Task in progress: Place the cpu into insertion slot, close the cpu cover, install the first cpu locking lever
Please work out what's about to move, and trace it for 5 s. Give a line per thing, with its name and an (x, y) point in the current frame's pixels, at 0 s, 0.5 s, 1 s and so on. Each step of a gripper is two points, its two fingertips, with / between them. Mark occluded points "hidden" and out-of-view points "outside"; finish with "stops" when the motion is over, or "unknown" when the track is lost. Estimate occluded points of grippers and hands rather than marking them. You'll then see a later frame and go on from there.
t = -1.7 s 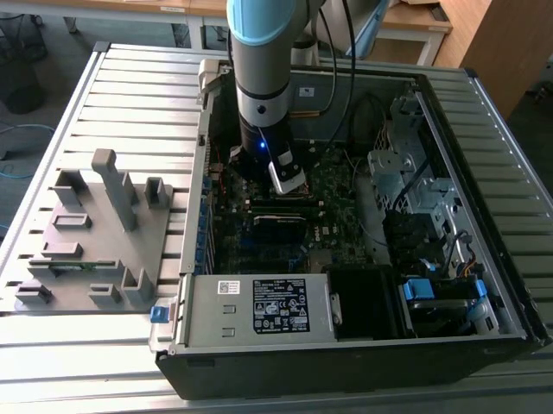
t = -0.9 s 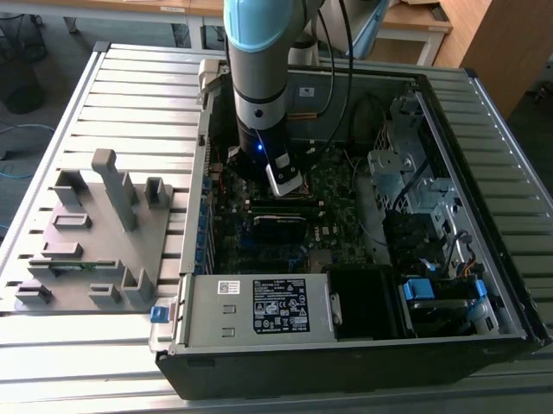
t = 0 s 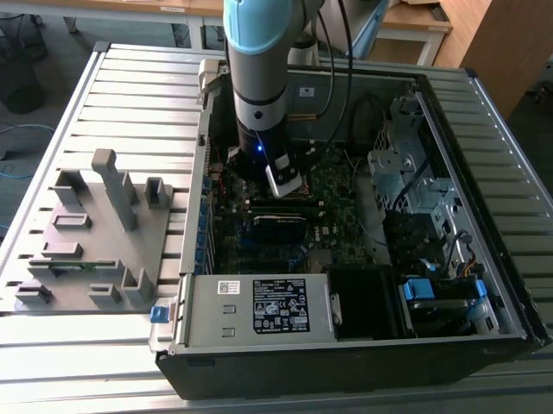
black robot gripper: (263, 197)/(267, 197) (262, 197)/(266, 197) (262, 196)/(266, 196) (262, 193)/(266, 193) (262, 187)/(266, 187) (262, 185)/(266, 185) (264, 185)/(269, 185) (269, 186)/(273, 186) (272, 185)/(276, 185) (273, 181)/(277, 181) (276, 180)/(280, 180)

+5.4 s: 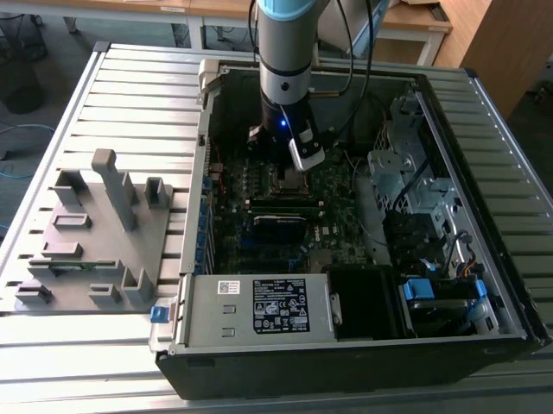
black robot gripper: (279, 179)/(283, 179) (283, 180)/(287, 180) (286, 180)/(290, 180) stops

